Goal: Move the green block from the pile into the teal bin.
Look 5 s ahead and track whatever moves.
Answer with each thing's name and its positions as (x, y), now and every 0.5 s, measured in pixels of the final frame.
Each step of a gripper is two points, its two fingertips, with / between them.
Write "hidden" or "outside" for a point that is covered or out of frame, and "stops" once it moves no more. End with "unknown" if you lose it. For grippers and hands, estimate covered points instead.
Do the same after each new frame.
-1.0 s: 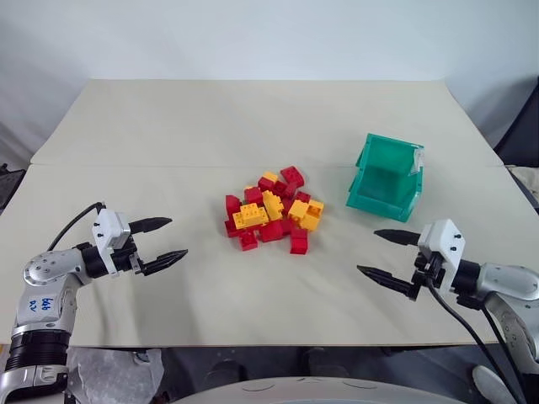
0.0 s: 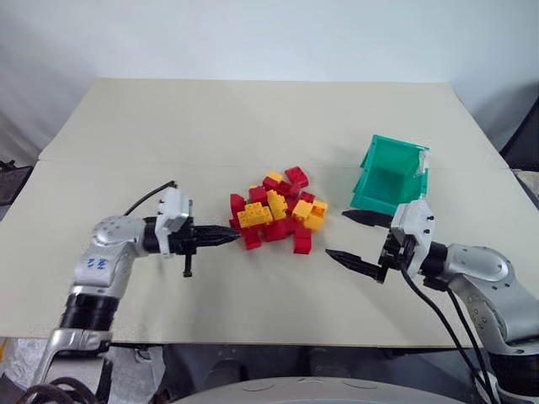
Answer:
green block: hidden (261, 206) (262, 205) (259, 205) (262, 205) (260, 204) (257, 200) (259, 196) (303, 221) (314, 231) (325, 240)
small red block: (258, 195) (255, 180) (245, 146) stops
long yellow block: (254, 215) (257, 193) (247, 175) stops
small red block: (237, 204) (234, 200) (231, 205) (226, 204) (228, 202) (227, 205) (225, 204) (221, 202) stops
small red block: hidden (262, 222) (264, 222) (262, 222) (264, 222) (271, 247) (278, 245) stops
left gripper: (239, 231)/(241, 236) (257, 203)/(259, 206) (264, 183)/(265, 186) (242, 191)/(246, 209) (231, 187)/(236, 218) (259, 183)/(269, 211) (259, 189)/(264, 204) (260, 183)/(265, 197) (300, 204)/(304, 224) (278, 203)/(281, 229) (255, 202)/(259, 235)
right gripper: (341, 213)/(325, 250) (340, 210)/(321, 245) (339, 207)/(319, 242) (338, 203)/(318, 238) (337, 199)/(318, 235) (339, 205)/(318, 238) (343, 201)/(321, 234) (353, 199)/(330, 232) (391, 203)/(365, 236) (416, 220)/(392, 255) (441, 237)/(419, 275)

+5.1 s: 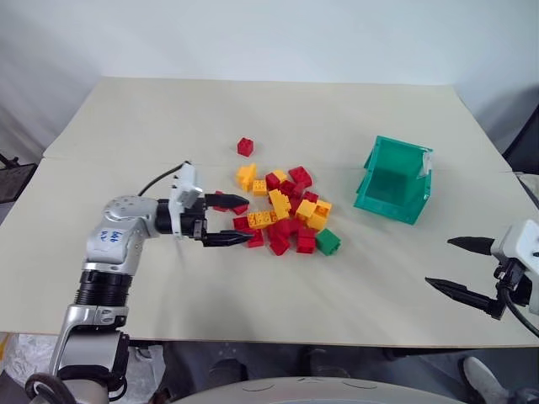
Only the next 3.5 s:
green block: (328, 242) (325, 237) (329, 233) (350, 202) (380, 157) (379, 158) (376, 180) (375, 189)
left gripper: (250, 202)/(254, 236) (227, 199)/(233, 236) (212, 205)/(220, 244) (216, 192)/(226, 230) (238, 172)/(251, 207) (241, 168)/(255, 202) stops
right gripper: (446, 241)/(424, 279) (396, 225)/(378, 255) (349, 222)/(337, 243) (352, 194)/(340, 209) (382, 155)/(371, 165) (387, 149)/(371, 162) (385, 160)/(370, 175) (385, 164)/(370, 180)

